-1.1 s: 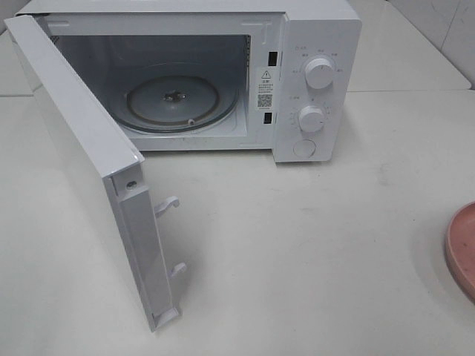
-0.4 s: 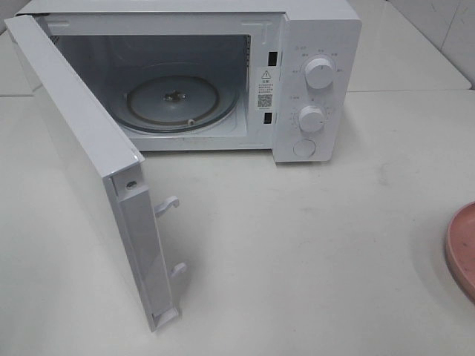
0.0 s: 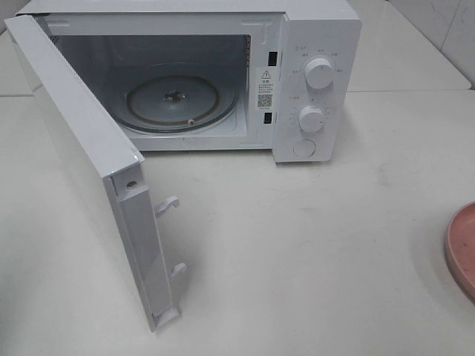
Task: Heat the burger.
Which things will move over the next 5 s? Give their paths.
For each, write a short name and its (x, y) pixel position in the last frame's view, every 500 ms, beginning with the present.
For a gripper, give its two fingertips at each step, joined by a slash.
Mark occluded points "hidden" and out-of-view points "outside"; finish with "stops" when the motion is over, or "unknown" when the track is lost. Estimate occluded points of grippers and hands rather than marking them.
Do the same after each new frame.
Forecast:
white microwave door: (91, 159) (91, 159) (91, 159) (113, 146) (136, 133) (154, 105) (156, 93) (155, 90) stops
black robot gripper: outside outside outside outside (88, 104)/(96, 139) (133, 87)/(149, 117) (165, 68)/(187, 93) (198, 61)/(221, 86) (213, 67)/(234, 92) (200, 102)/(217, 126) outside

